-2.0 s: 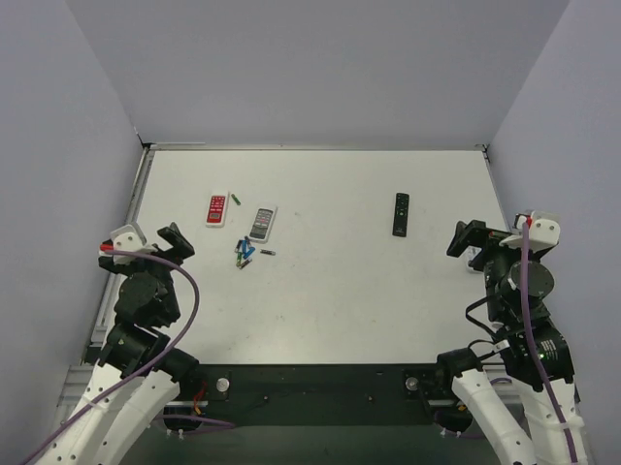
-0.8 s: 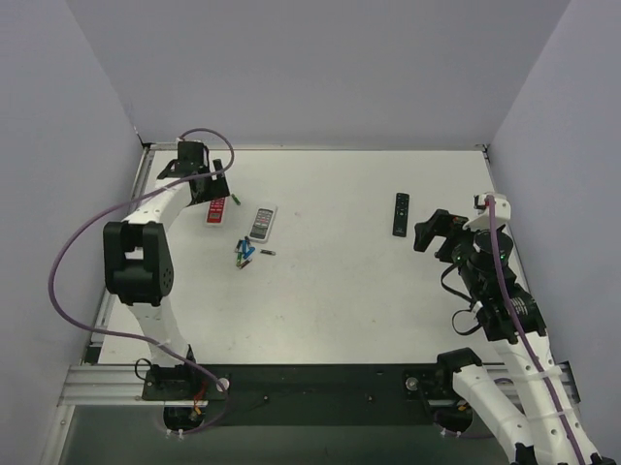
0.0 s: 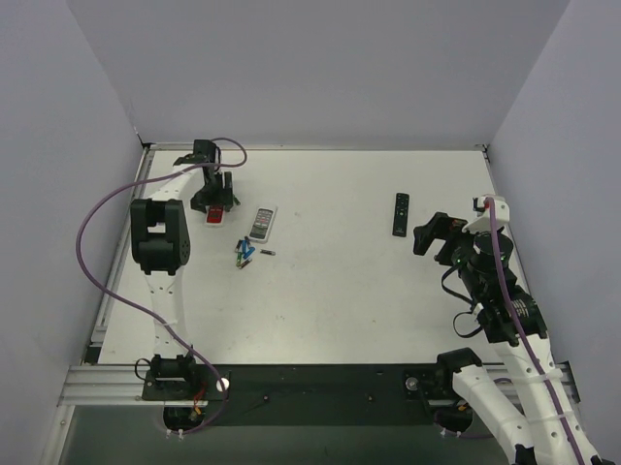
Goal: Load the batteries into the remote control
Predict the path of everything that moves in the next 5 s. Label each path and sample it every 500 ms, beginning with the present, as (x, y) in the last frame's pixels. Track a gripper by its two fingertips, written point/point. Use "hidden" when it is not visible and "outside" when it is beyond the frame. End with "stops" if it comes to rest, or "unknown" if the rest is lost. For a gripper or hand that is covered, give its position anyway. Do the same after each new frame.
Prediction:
red and white remote control: (216, 208) (212, 219) (275, 204) (327, 221) (350, 231) (351, 232) (356, 241) (354, 248) (356, 245) (345, 232) (342, 246)
white battery cover: hidden hidden hidden hidden hidden hidden hidden hidden hidden (363, 220) (362, 240)
robot's left gripper: (205, 212)/(227, 210) (202, 222)/(221, 220) (267, 206)/(284, 207) (334, 227)/(344, 231) (349, 231)/(356, 235) (349, 232)/(354, 236) (336, 231)/(356, 250) (337, 238)/(360, 255) (351, 246)/(356, 250) (335, 235)/(338, 239) (329, 246)/(332, 250)
robot's right gripper: (416, 228)/(455, 235) (401, 233)/(438, 235) (373, 233)/(402, 227) (346, 228)/(365, 221) (341, 218)/(352, 215) (344, 214)/(349, 212) (356, 210)/(367, 216) (361, 220)/(370, 234) (358, 220)/(370, 237) (357, 219)/(375, 221) (351, 229)/(355, 225)

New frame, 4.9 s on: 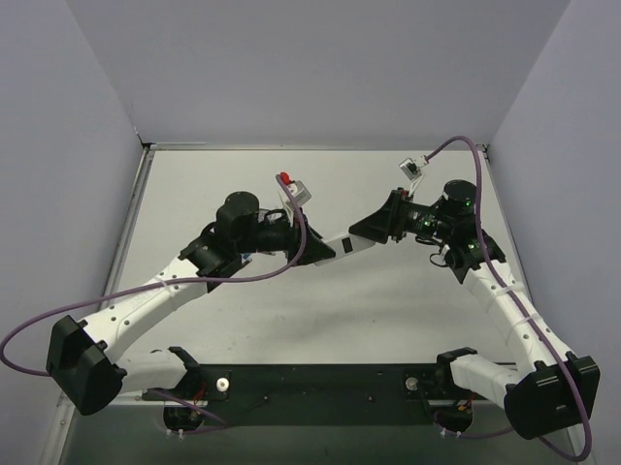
red and white remote control: (343, 246) (335, 246) (325, 228) (318, 223) (314, 226) (311, 239) (305, 250) (304, 252) (306, 250) (303, 252) (302, 256)
white battery cover: (364, 240) (357, 241) (348, 227) (340, 224) (334, 227) (330, 240) (323, 253) (321, 255) (324, 253) (321, 254) (326, 262)
robot's left gripper: (332, 246)/(335, 251) (324, 246)/(326, 250) (305, 220)/(318, 230) (288, 225)/(301, 222) (297, 219)/(298, 217) (291, 230)/(293, 227) (286, 244)/(288, 241) (287, 246)/(290, 244) (291, 244)/(293, 241) (287, 244)/(289, 241) (287, 251)/(290, 248)
robot's right gripper: (351, 227)/(357, 223) (347, 236)/(349, 232) (340, 222)/(342, 220) (334, 217)/(336, 217) (329, 219)/(331, 220) (325, 229)/(327, 231) (326, 249)/(330, 255) (325, 253)/(332, 261) (323, 253)/(327, 257) (329, 260)/(331, 262) (318, 256)/(332, 262)

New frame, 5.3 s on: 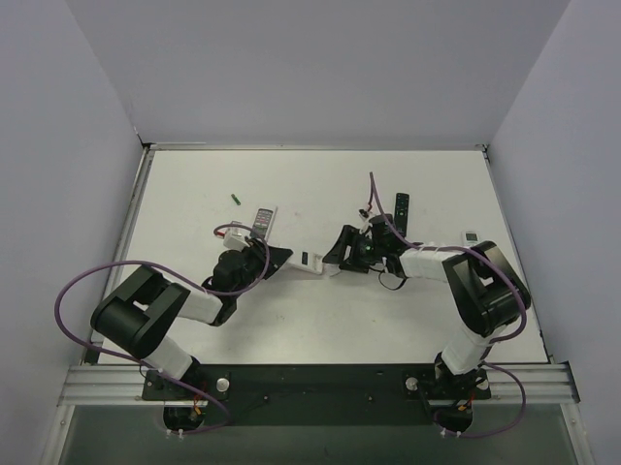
red and white remote control: (302, 259) (272, 258) (238, 258) (213, 278) (220, 283) (230, 289) (261, 291) (287, 292) (292, 298) (297, 298) (302, 298)
robot's left gripper: (287, 252)/(290, 249) (278, 247)/(282, 244) (222, 252)/(226, 249) (196, 276)/(201, 272) (195, 285)/(200, 281) (213, 285)/(218, 282) (245, 286)/(249, 283) (273, 286)/(276, 283) (261, 303)/(277, 292) (266, 301)/(290, 293) (267, 292)/(293, 291)
robot's right gripper: (325, 260)/(340, 265) (339, 264)/(353, 267) (302, 246)/(316, 240) (269, 259)/(279, 250) (265, 257)/(272, 249) (280, 266)/(282, 264) (314, 273)/(317, 272) (320, 281)/(323, 279) (323, 286)/(326, 285) (326, 288)/(329, 287) (327, 293)/(330, 292)

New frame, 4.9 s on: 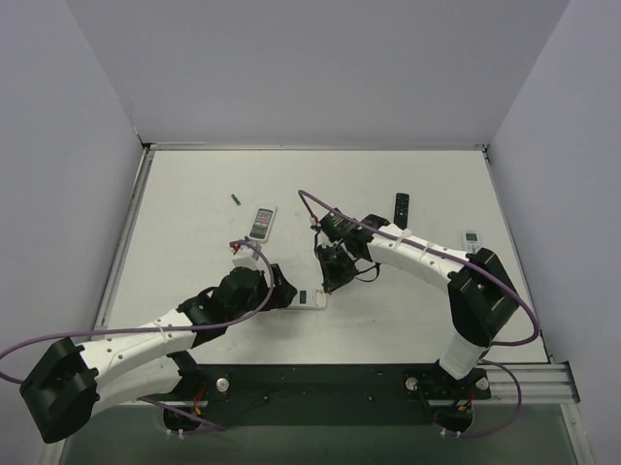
red and white remote control: (302, 298) (302, 298) (303, 299) (308, 302) (313, 302) stops
robot's left gripper: (269, 291)/(295, 289) (260, 296)/(285, 294) (274, 300)/(286, 300) (279, 302)/(289, 303) (275, 300)/(295, 303) (287, 302)/(305, 314) (295, 304)/(312, 321) (301, 305)/(317, 322) stops
robot's right gripper: (326, 291)/(329, 290) (325, 301)/(328, 300) (325, 304)/(329, 304) (331, 300)/(334, 299) (331, 295)/(334, 295) (330, 291)/(333, 290) stops

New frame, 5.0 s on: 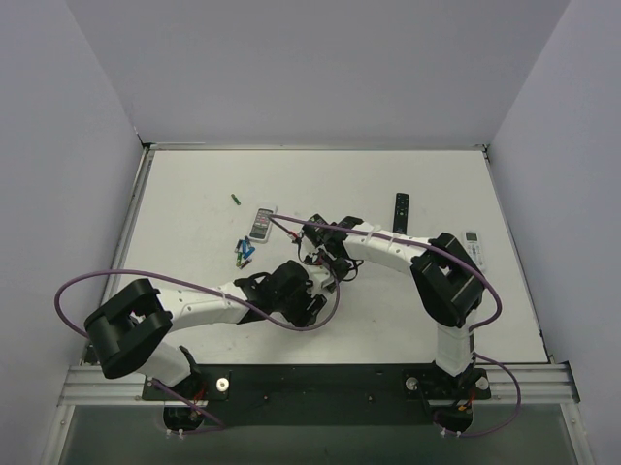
red and white remote control: (316, 301) (317, 301) (318, 302) (324, 309) (327, 311) (325, 303) stops
robot's left gripper: (300, 304)/(314, 321) (300, 304)/(313, 321) (300, 307)/(314, 323) (304, 311)/(317, 327) (315, 309)/(327, 326) (307, 306)/(321, 321) stops
robot's right gripper: (330, 288)/(333, 286) (329, 288)/(333, 285) (328, 291)/(334, 285) (326, 285)/(335, 276) (339, 287)/(344, 283) (357, 304)/(363, 301) (346, 290)/(352, 288) (341, 294)/(345, 292) stops

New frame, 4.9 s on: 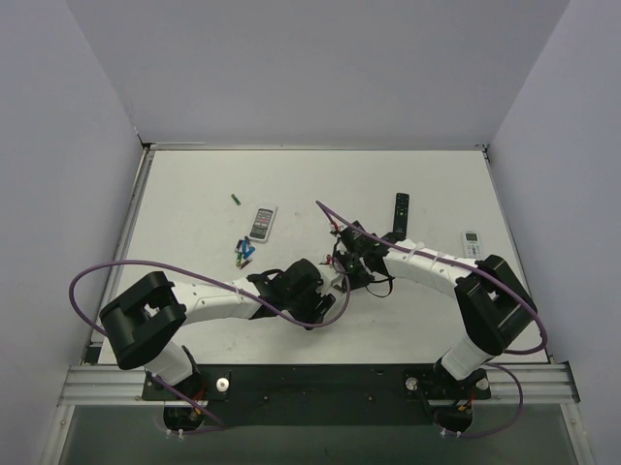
robot's left gripper: (306, 306)/(320, 321) (306, 305)/(320, 321) (305, 306)/(319, 321) (303, 306)/(317, 321) (302, 306)/(317, 321) (302, 306)/(316, 321) (302, 306)/(316, 321) (288, 292)/(308, 308) (245, 262)/(268, 267) (245, 248)/(259, 251) (243, 257)/(252, 260)
robot's right gripper: (343, 290)/(346, 289) (341, 288)/(344, 287) (339, 288)/(341, 288) (338, 275)/(346, 272) (330, 285)/(338, 281) (330, 285)/(336, 281) (330, 288)/(336, 284) (331, 289)/(337, 286) (330, 290)/(342, 287) (336, 278)/(353, 274) (352, 278)/(369, 275)

